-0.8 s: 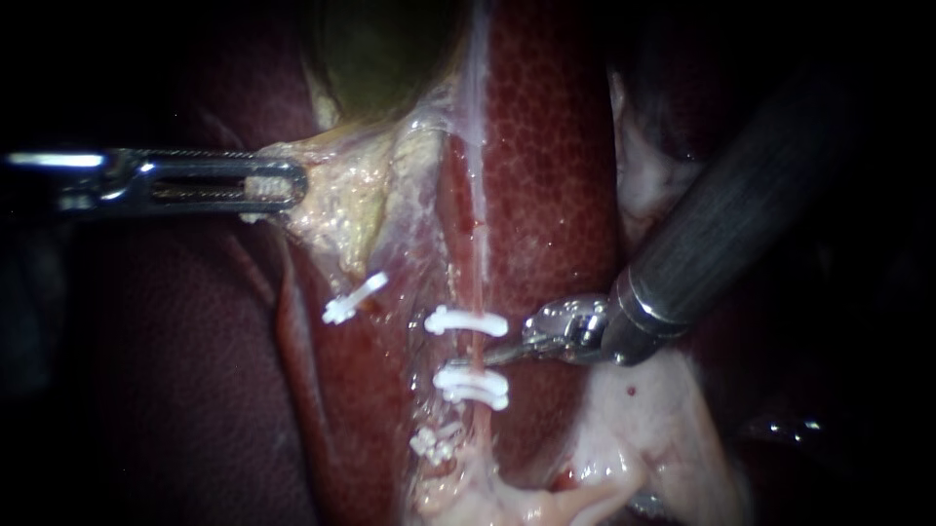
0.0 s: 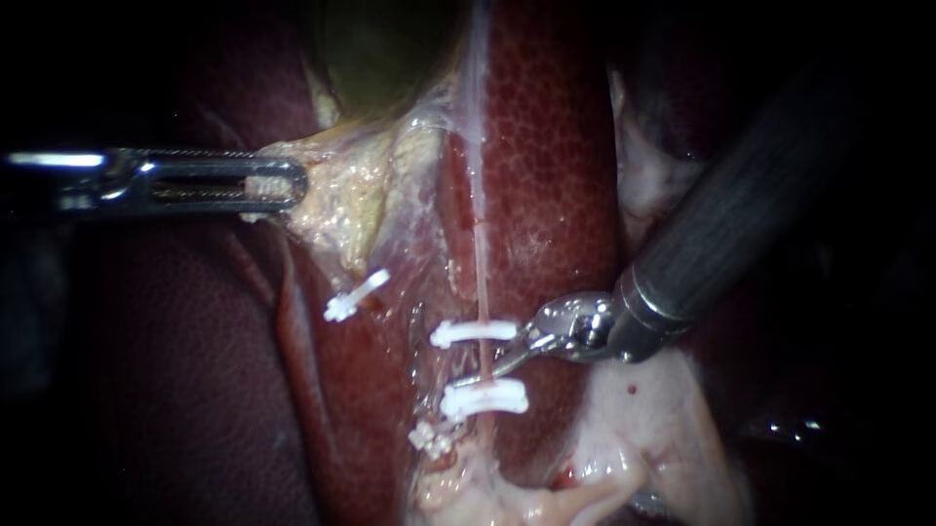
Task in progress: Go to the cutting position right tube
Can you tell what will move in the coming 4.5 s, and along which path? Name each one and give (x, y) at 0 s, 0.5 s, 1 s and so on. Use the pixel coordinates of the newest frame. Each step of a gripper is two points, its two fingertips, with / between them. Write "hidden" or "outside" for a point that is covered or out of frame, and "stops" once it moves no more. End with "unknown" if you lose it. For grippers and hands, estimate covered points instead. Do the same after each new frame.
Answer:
right gripper: (456, 342)/(448, 383) (481, 335)/(477, 377) (510, 317)/(516, 359) (526, 320)/(531, 370) (505, 329)/(505, 380) (480, 338)/(474, 386) (455, 342)/(450, 392) (437, 346)/(439, 398) (424, 351)/(431, 403) (429, 365)/(434, 413)

